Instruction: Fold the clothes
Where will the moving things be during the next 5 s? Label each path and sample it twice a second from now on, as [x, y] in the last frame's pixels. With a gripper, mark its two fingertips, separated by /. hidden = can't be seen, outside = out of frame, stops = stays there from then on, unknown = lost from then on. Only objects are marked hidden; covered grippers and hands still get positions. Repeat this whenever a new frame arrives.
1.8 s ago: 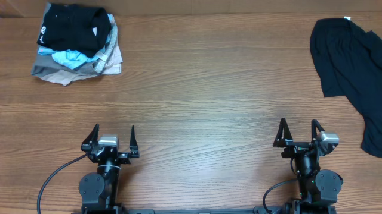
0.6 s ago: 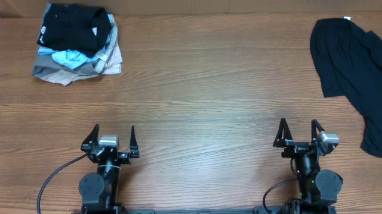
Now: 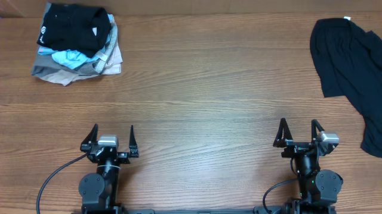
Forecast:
black t-shirt: [355, 73] [355, 73] [355, 73] [355, 73] [355, 73] [355, 73] [355, 73] [355, 73] [326, 75] [291, 78] [274, 80]
robot's left gripper: [97, 126]/[131, 127] [98, 118]/[134, 122] [97, 69]/[133, 76] [135, 43]/[165, 56] [146, 53]/[171, 62] [147, 55]/[170, 63] [146, 55]/[169, 63] [146, 54]/[169, 62] [140, 49]/[164, 55] [129, 51]/[154, 57] [122, 56]/[150, 61]
robot's right gripper: [282, 119]/[312, 121] [282, 118]/[312, 116] [301, 74]/[336, 76] [299, 42]/[329, 50] [320, 70]/[342, 81] [320, 83]/[337, 90] [318, 86]/[334, 93] [325, 90]/[325, 90] [281, 71]/[281, 71] [214, 61]/[214, 61] [192, 81]/[209, 80]

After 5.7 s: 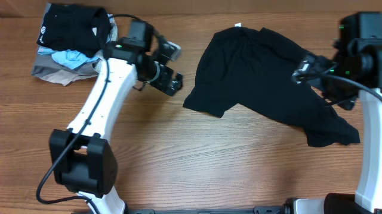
black t-shirt: [268, 81] [268, 81] [268, 81] [268, 81] [250, 77] [237, 75] [227, 75] [220, 74] [221, 61] [217, 72] [219, 84]
robot's left gripper: [160, 75]/[183, 88] [176, 91]/[193, 104] [185, 96]/[195, 106] [193, 97]/[194, 97] [175, 73]/[175, 73] [152, 43]/[152, 43] [152, 42]/[152, 42] [149, 42]/[149, 42] [131, 1]/[131, 1] [131, 22]/[131, 22] [141, 42]/[141, 42]
robot's right gripper: [297, 77]/[330, 96] [312, 77]/[339, 95] [306, 86]/[330, 101] [314, 86]/[338, 103] [313, 94]/[336, 110] [283, 115]/[304, 128] [262, 135]/[274, 142] [270, 125]/[270, 125] [326, 82]/[326, 82] [328, 89]/[328, 89] [313, 95]/[313, 96]

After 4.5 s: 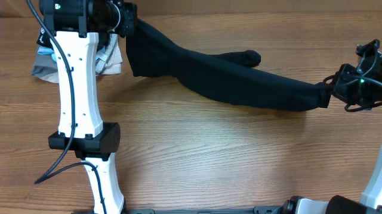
black t-shirt: [217, 73] [220, 84] [221, 87] [222, 87] [222, 87] [223, 85] [228, 72] [233, 66] [238, 64] [243, 63] [245, 49]
robot's left gripper: [132, 23]/[132, 23] [141, 42]/[141, 42] [152, 52]/[152, 52] [153, 51]/[153, 51] [153, 51]/[153, 51] [153, 51]/[153, 51] [147, 36]/[147, 36] outside outside outside outside
robot's right gripper: [327, 89]/[327, 89] [312, 95]/[312, 95] [296, 90]/[297, 90] [285, 79]/[302, 89] [289, 92]/[303, 100] [291, 97]/[297, 100] [312, 73]/[312, 73] [373, 39]/[373, 39] outside outside outside

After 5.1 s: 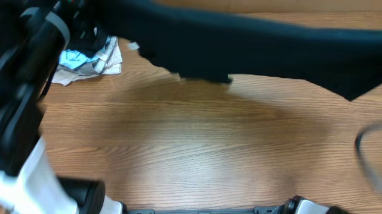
black t-shirt: [245, 46] [230, 97] [218, 138] [220, 115] [223, 91] [224, 81] [226, 86] [229, 90] [230, 93] stops
robot's left gripper: outside [22, 43]/[22, 43] [74, 21]/[75, 21] [122, 18]/[122, 18] [136, 5]/[136, 5] [143, 3]/[143, 3] [148, 16]/[148, 16] [157, 29]/[157, 29] [164, 45]/[164, 45] [162, 60]/[163, 60] [162, 59]/[163, 59]
robot's right gripper: outside outside outside [355, 61]/[355, 61] [325, 44]/[325, 44] [305, 32]/[306, 32] [300, 36]/[300, 36] [311, 50]/[312, 51] [311, 55]/[311, 55] [310, 59]/[315, 61] [310, 60]/[315, 62]

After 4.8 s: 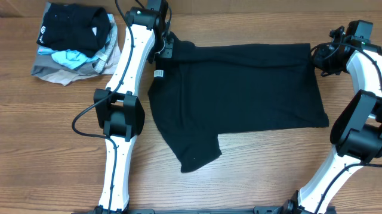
black t-shirt: [230, 95] [230, 95] [230, 95] [230, 95] [234, 86] [241, 58] [243, 61] [235, 42] [216, 9] [226, 10] [224, 36]
robot's left gripper: [162, 59]/[163, 59] [162, 58]/[163, 59] [163, 57]/[163, 57] [163, 57]/[163, 57] [154, 38]/[154, 38] outside outside outside outside outside [117, 20]/[117, 20]
robot's right gripper: [310, 60]/[315, 62] [307, 65]/[312, 68] [308, 65]/[317, 69] [309, 67]/[310, 68] [323, 46]/[323, 46] outside outside outside outside outside [341, 22]/[341, 22]

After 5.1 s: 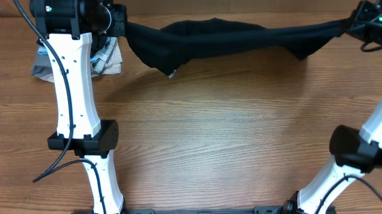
black t-shirt: [222, 42] [245, 64] [227, 90] [230, 100] [230, 101] [230, 101] [233, 100] stops
robot's left gripper: [118, 25]/[119, 25] [122, 40]/[122, 40] [135, 83]/[135, 83] [137, 99]/[137, 99] [151, 82]/[152, 82] [170, 72]/[170, 72] [164, 66]/[164, 66] [157, 64]/[175, 63] [154, 39]/[180, 42] [177, 15]/[201, 26] [181, 26]/[203, 37]
robot's right gripper: [343, 25]/[344, 25] [361, 67]/[361, 67] [326, 131]/[326, 131] [303, 160]/[303, 160] [300, 148]/[300, 148] [307, 142]/[307, 142] [310, 150]/[310, 150] [307, 134]/[320, 152] [314, 111]/[330, 129] [314, 97]/[332, 112] [313, 97]/[332, 111]

